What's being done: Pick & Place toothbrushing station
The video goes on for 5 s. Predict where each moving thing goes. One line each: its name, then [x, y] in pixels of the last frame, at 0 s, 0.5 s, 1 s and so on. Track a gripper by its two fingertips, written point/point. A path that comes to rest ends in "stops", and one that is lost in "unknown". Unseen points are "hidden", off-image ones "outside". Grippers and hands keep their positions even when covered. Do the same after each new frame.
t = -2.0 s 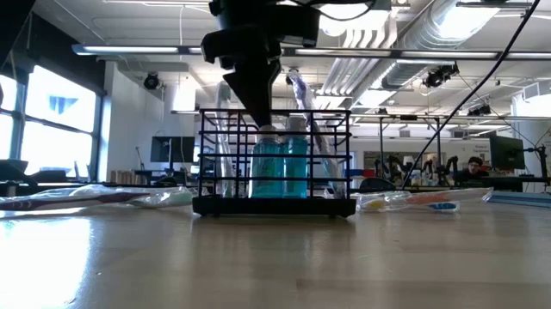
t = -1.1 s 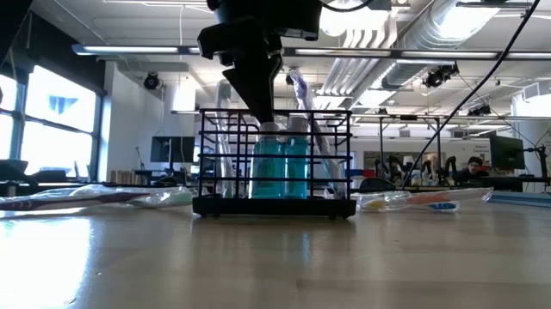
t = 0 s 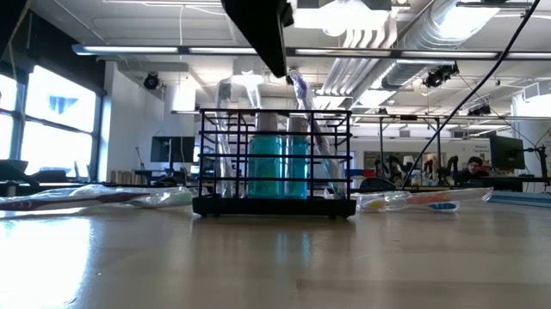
robot's left gripper: [283, 79]/[283, 79] [222, 14]/[222, 14] [154, 30]/[154, 30] [144, 65]/[144, 65] [144, 93]/[144, 93] [145, 98]/[145, 98] [146, 96]/[146, 96] [148, 93]/[148, 93] [160, 96]/[156, 92] [167, 82]/[161, 75] [167, 82]/[160, 74]
robot's right gripper: outside outside outside [445, 59]/[443, 60] [437, 97]/[429, 99] [405, 143]/[393, 141] [403, 144]/[391, 145] [404, 146]/[389, 146] [388, 188]/[374, 180] [396, 220]/[383, 212] [394, 215]/[393, 214]

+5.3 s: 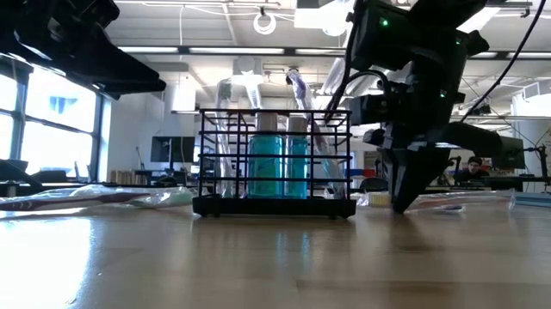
wrapped orange toothbrush: [437, 200] [441, 167] [418, 63] [379, 27] [356, 26] [332, 59] [329, 70] [328, 80] [327, 91] [326, 91] [320, 90]
robot's right gripper: [395, 210]/[395, 209] [400, 171]/[400, 171] [373, 41]/[373, 41] outside outside [326, 5]/[326, 5] [327, 0]/[327, 0] [316, 34]/[315, 34] [316, 37]/[315, 38] [315, 38]/[315, 38] [306, 32]/[306, 33]

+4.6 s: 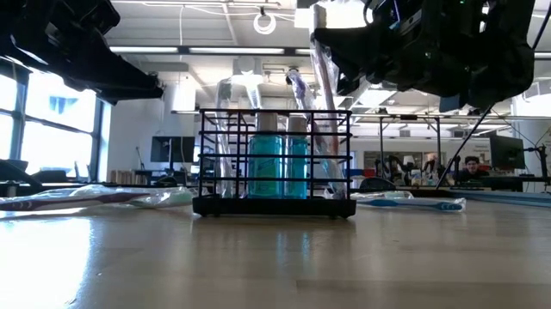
wrapped orange toothbrush: [325, 90] [319, 96] [317, 115] [317, 115] [319, 115] [323, 116] [326, 117] stops
robot's left gripper: [164, 90]/[158, 82] [164, 90]/[158, 82] [164, 90]/[157, 82] [164, 90]/[157, 82] [164, 90]/[157, 82] [163, 93]/[156, 85] [155, 104]/[146, 94] [138, 149]/[132, 140] [124, 178]/[122, 175] [116, 195]/[115, 193] [108, 213]/[108, 214]
robot's right gripper: [314, 34]/[314, 34] [304, 40]/[304, 41] [302, 62]/[300, 66] [304, 62]/[296, 73] [310, 54]/[296, 72] [314, 41]/[302, 53] [338, 9]/[328, 21] [355, 4]/[340, 18] [356, 14]/[341, 27] stops

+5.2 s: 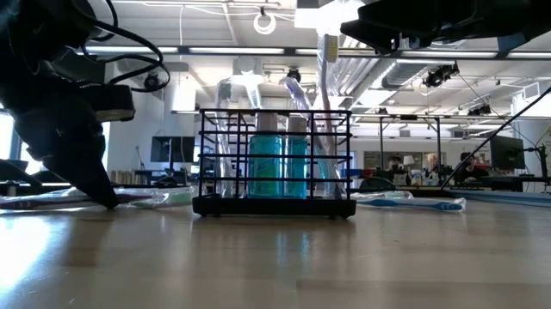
wrapped purple toothbrush: [77, 201] [100, 169] [112, 118] [121, 45] hidden hidden hidden hidden [293, 7] [292, 9] [293, 12]
wrapped green toothbrush: [133, 197] [133, 195] [121, 198] stops
robot's left gripper: [110, 211]/[110, 211] [133, 176]/[133, 176] [143, 124]/[143, 124] [165, 33]/[165, 33] outside outside outside outside outside outside outside
robot's right gripper: [357, 15]/[341, 29] [358, 21]/[342, 36] [359, 26]/[343, 40] [358, 28]/[343, 41] [358, 26]/[343, 40] outside outside outside outside outside outside

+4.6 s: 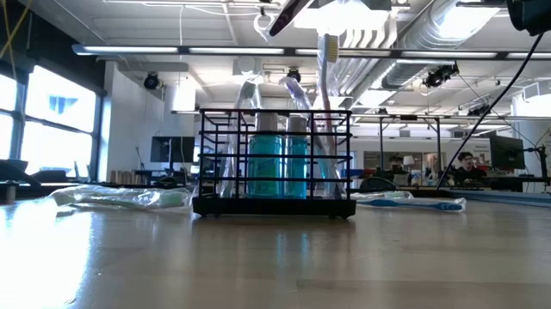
wrapped purple toothbrush: [292, 9] [293, 13] [293, 15] [292, 15] [292, 13] [298, 13] [309, 19] [371, 21] [341, 65] [334, 84] [331, 103]
robot's left gripper: outside outside outside outside outside outside outside outside [220, 24]/[218, 14] [213, 57]/[212, 49] [214, 58]/[213, 49]
robot's right gripper: outside outside outside outside outside outside outside outside [344, 19]/[343, 20] [330, 55]/[329, 56] [321, 85]/[320, 86]

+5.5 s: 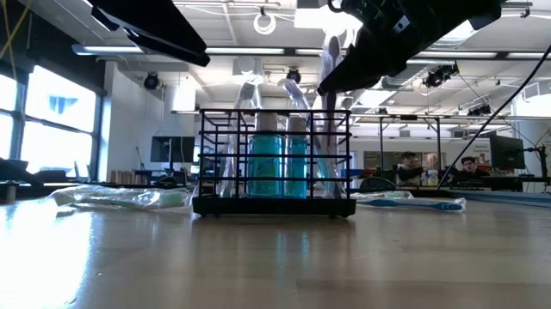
wrapped green toothbrush: [121, 198] [121, 198] [121, 198] [121, 198] [121, 199] [121, 199] [121, 200] [104, 202] [79, 190] [58, 124] [54, 53]
wrapped pale green toothbrush: [105, 196] [105, 196] [105, 196] [105, 196] [105, 196] [105, 196] [105, 196] [87, 196] [63, 194] [53, 172] [62, 144]
robot's left gripper: [212, 60]/[208, 49] [211, 70]/[206, 61] [194, 86]/[184, 78] [158, 132]/[143, 139] [159, 174]/[140, 186] [164, 192]/[146, 202] [166, 210]/[146, 223] [144, 221]/[143, 222] [103, 216]/[102, 216] [84, 136]/[83, 136] outside
robot's right gripper: [321, 88]/[319, 92] [323, 82]/[319, 89] [337, 35]/[330, 42] outside/[345, 7] outside outside outside outside outside outside outside

